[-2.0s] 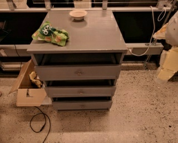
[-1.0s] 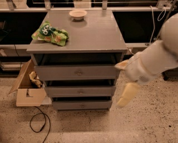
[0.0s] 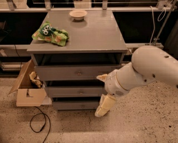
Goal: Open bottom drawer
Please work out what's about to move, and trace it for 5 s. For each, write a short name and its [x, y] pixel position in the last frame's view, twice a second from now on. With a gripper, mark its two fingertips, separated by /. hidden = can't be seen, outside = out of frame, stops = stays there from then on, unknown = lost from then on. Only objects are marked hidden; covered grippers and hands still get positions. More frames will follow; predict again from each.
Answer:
robot gripper with yellow fingers: [97, 77]/[97, 116] [93, 89]/[93, 124] [87, 102]/[86, 133] [84, 109]/[83, 137] [85, 109]/[84, 136] [87, 110]/[88, 135] [88, 117]/[90, 140] [88, 116]/[90, 138] [89, 113]/[91, 135] [90, 107]/[91, 129] [91, 101]/[91, 122]

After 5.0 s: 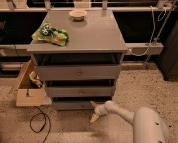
robot gripper with yellow fingers: [91, 101]/[91, 122] [90, 99]/[90, 119] [89, 97]/[90, 117] [88, 98]/[88, 116] [87, 100]/[88, 113] [87, 102]/[88, 111] [87, 104]/[88, 108] [87, 105]/[88, 109] [87, 105]/[88, 109] [88, 101]/[90, 118] [88, 101]/[90, 121]

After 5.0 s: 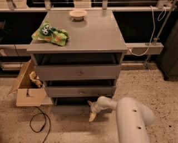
gray bottom drawer: [82, 106] [82, 106] [82, 106] [82, 108] [82, 110] [82, 112] [82, 113] [82, 114] [82, 116] stops
robot gripper with yellow fingers: [88, 101]/[90, 121] [87, 102]/[89, 121] [87, 105]/[88, 118] [87, 109]/[88, 119] [88, 113]/[88, 121] [88, 116]/[88, 123] [88, 119]/[88, 126] [88, 120]/[88, 128] [89, 123]/[88, 130] [89, 125]/[88, 133] [89, 125]/[88, 133]

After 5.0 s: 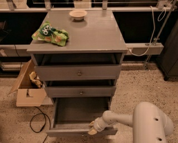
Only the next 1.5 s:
robot gripper with yellow fingers: [89, 125]/[88, 133] [89, 124]/[88, 136] [92, 118]/[92, 138] [96, 114]/[96, 137]

